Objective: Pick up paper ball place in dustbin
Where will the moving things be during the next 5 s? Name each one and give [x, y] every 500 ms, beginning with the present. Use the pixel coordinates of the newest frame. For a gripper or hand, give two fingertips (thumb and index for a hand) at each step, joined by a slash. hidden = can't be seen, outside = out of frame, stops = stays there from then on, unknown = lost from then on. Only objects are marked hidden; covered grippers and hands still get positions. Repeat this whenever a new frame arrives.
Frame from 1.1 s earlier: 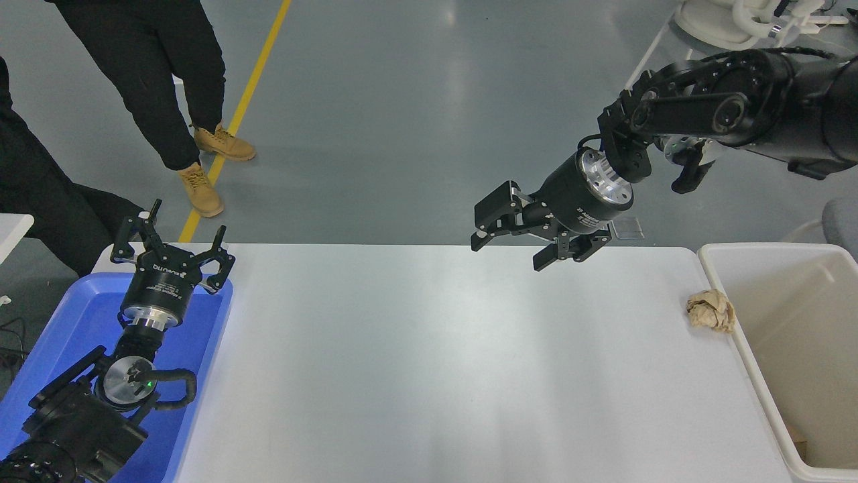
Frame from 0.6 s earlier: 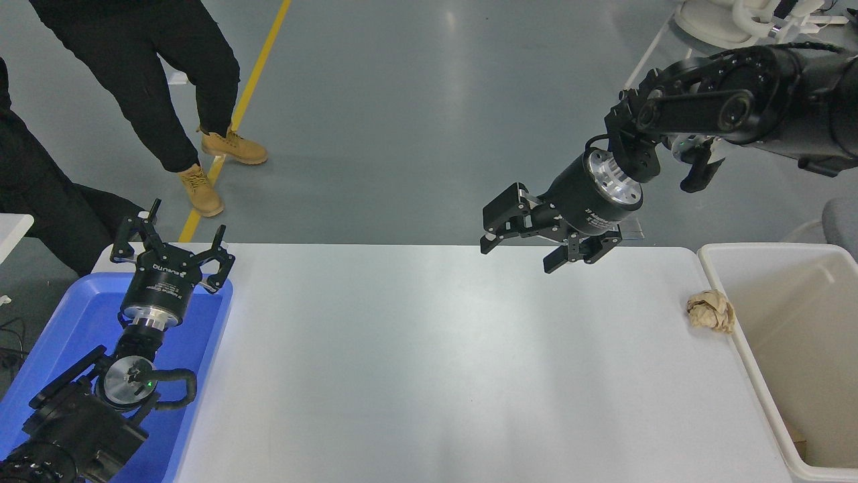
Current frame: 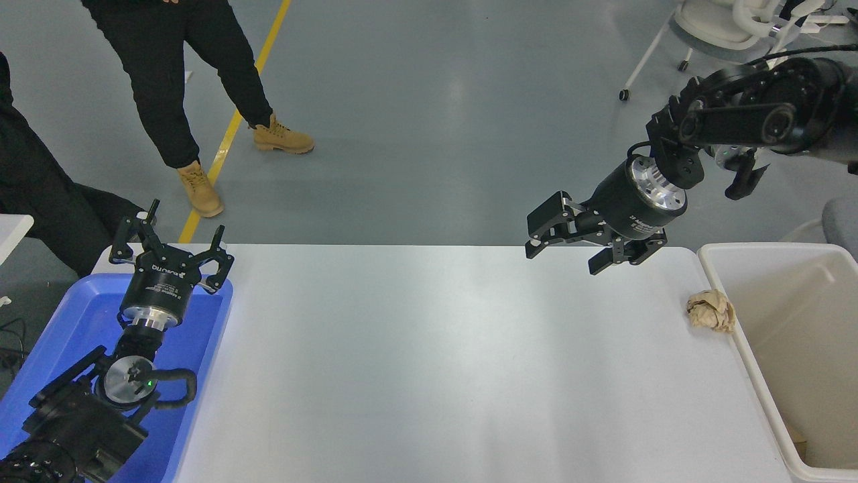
crumpled brown paper ball: [711, 311] [711, 311] [711, 311] [711, 311] [711, 311] [711, 311] [711, 311] [709, 310] [705, 307] [701, 299] [708, 239]
human hand on the left: outside outside outside outside outside outside [70, 31]/[83, 51] [48, 44]/[41, 67] [42, 52]/[32, 74] [41, 52]/[30, 73] [47, 47]/[37, 68]
human hand on the right: outside [180, 7]/[176, 23] [163, 8]/[150, 12] [111, 9]/[91, 16] outside outside outside outside outside outside outside
robot's right gripper: [522, 253]/[580, 267] [633, 259]/[694, 268] [742, 236]/[808, 235] [730, 248]/[791, 241] [700, 269]/[757, 269] [694, 289]/[749, 294] [688, 298]/[738, 306] [697, 304]/[720, 309] [709, 311]/[709, 311] [708, 302]/[708, 302] [717, 243]/[717, 243]

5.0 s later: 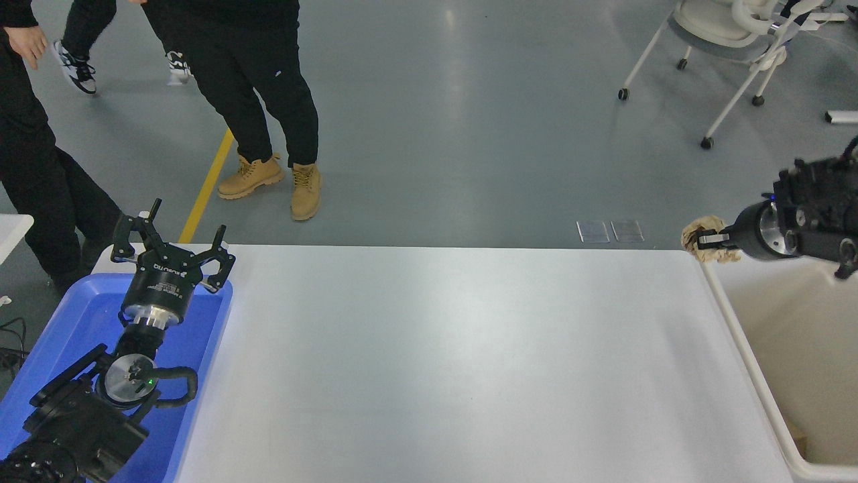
crumpled brown paper ball: [708, 240] [693, 206] [752, 203] hidden hidden [845, 314] [784, 365] hidden hidden hidden hidden
human hand on the right: outside [137, 1]/[126, 5] [172, 8]/[168, 16] [172, 16]/[166, 24] [174, 19]/[169, 30] outside outside [170, 16]/[176, 27] [168, 22]/[165, 33] [168, 18]/[165, 29] [165, 16]/[162, 28]
robot's right gripper: [718, 245]/[718, 245] [704, 201]/[704, 201] [747, 198]/[747, 198] outside outside outside [798, 331]/[853, 365] [784, 280]/[843, 303] [648, 244]/[708, 253] [571, 282]/[637, 285] unknown

